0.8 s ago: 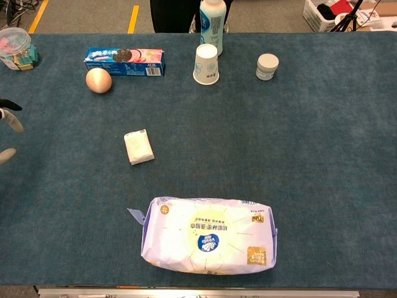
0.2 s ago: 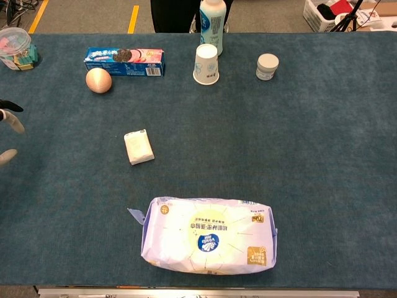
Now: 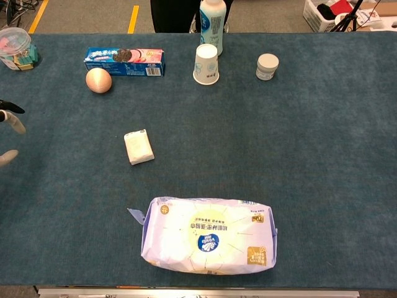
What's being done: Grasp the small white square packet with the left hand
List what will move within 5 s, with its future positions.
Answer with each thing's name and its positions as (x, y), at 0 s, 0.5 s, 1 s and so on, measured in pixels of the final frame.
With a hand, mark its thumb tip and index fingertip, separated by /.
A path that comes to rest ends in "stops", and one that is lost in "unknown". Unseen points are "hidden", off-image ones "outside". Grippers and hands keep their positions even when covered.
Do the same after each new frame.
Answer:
left robot hand: (17, 151)/(25, 132) (14, 145)/(30, 134) (10, 147)/(45, 131) (37, 159)/(79, 139) (69, 167)/(110, 148) (91, 164)/(131, 147) (100, 163)/(139, 147) (103, 164)/(141, 150) (103, 169)/(141, 155) (102, 166)/(141, 151) (99, 168)/(137, 154)

